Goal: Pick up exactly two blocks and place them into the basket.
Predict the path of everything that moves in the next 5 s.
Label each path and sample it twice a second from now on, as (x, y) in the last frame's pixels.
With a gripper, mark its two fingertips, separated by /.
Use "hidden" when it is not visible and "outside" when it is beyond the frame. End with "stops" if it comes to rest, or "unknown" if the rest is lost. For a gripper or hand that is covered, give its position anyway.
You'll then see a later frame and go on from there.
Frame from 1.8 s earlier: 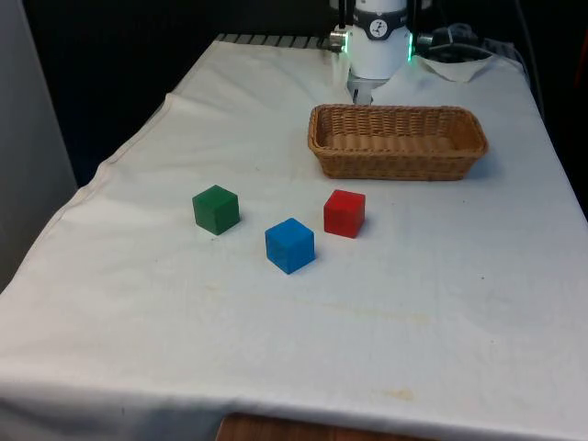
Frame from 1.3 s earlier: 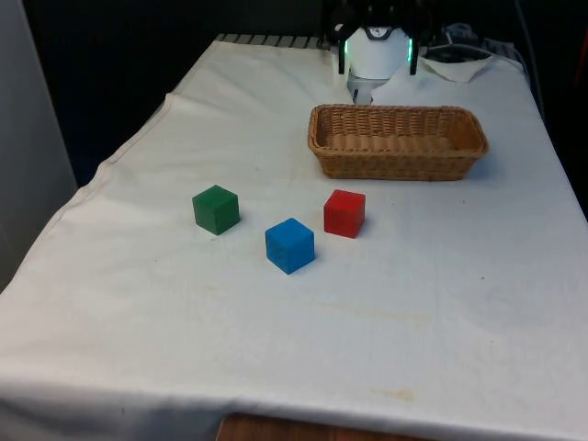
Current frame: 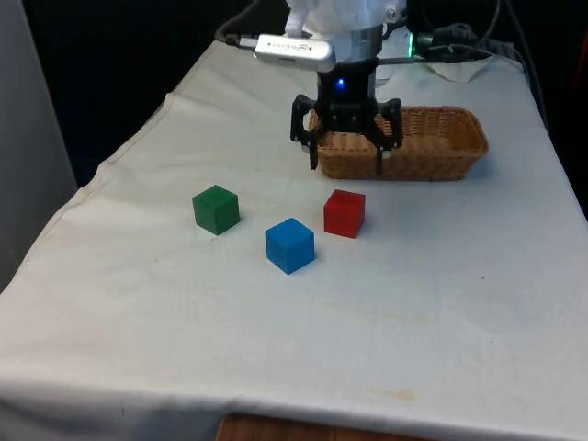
red cube: (345, 213) (345, 213) (345, 213) (346, 214) (346, 212) (349, 186) (349, 144) (354, 107) (359, 72) (380, 77) (402, 82)
black two-finger gripper: (313, 168)/(379, 174) (315, 188)/(379, 195) (316, 209)/(379, 216) (323, 213)/(371, 219) (327, 214)/(366, 218) (330, 187)/(368, 191) (329, 145)/(369, 148) (333, 108)/(373, 109) (339, 73)/(379, 71) (361, 78)/(399, 77) (384, 83)/(420, 83)

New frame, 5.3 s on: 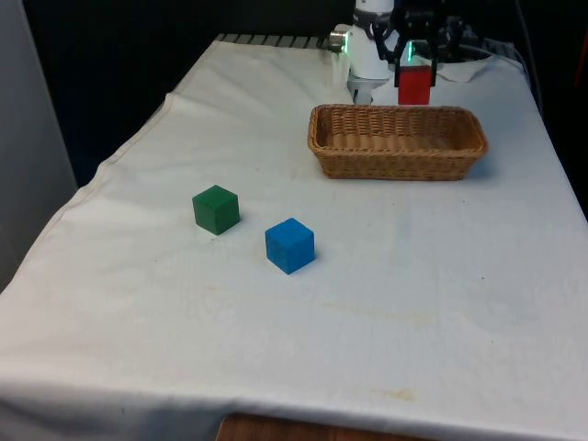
red cube: (414, 85) (422, 114) (423, 142) stops
black two-finger gripper: (397, 86)/(433, 86) (404, 115)/(439, 115) (402, 134)/(444, 136) (397, 125)/(446, 127) (392, 116)/(449, 118) (387, 107)/(451, 108) (366, 125)/(432, 129) (332, 157)/(400, 163) (305, 175)/(373, 182) (277, 194)/(345, 203) (249, 215)/(315, 225)

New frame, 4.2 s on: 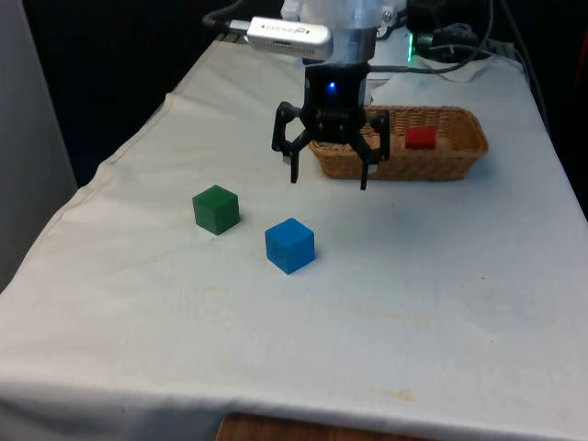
black two-finger gripper: (294, 182)/(363, 189) (266, 203)/(333, 212) (248, 220)/(314, 230) (244, 229)/(308, 237) (230, 219)/(293, 227) (221, 211)/(282, 219) (229, 210)/(286, 220) (242, 217)/(298, 229) (255, 223)/(310, 238) (262, 231)/(312, 245) (265, 238)/(307, 251)

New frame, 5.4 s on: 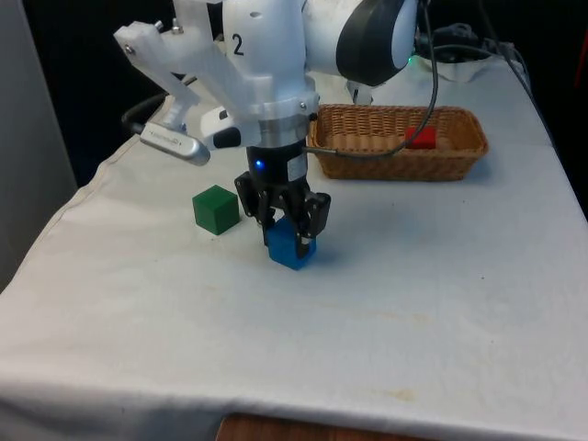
blue cube: (291, 243) (298, 212) (305, 182) (310, 152) (309, 120) (308, 89) (308, 71) (310, 75) (311, 77) (327, 95) (340, 108)
black two-finger gripper: (268, 244)/(302, 256) (274, 216)/(310, 226) (281, 187)/(319, 195) (286, 158)/(325, 164) (285, 127)/(325, 131) (284, 96)/(325, 98) (285, 78)/(326, 80) (288, 81)/(327, 84) (290, 84)/(327, 86) (308, 100)/(343, 103) (322, 115)/(356, 117)

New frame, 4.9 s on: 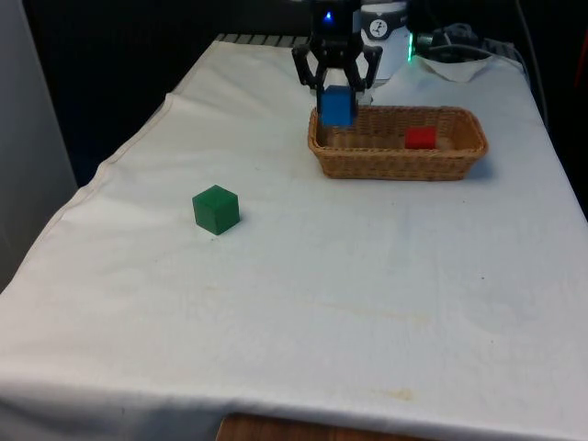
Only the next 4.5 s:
blue cube: (338, 106) (349, 115) (352, 128) (349, 141) stops
black two-finger gripper: (320, 113)/(354, 116) (330, 122)/(364, 124) (334, 130)/(367, 133) (325, 127)/(376, 132) (323, 118)/(377, 121) (321, 109)/(378, 110) (321, 111)/(380, 111) (321, 113)/(382, 112) (323, 122)/(386, 121) (328, 141)/(392, 142)

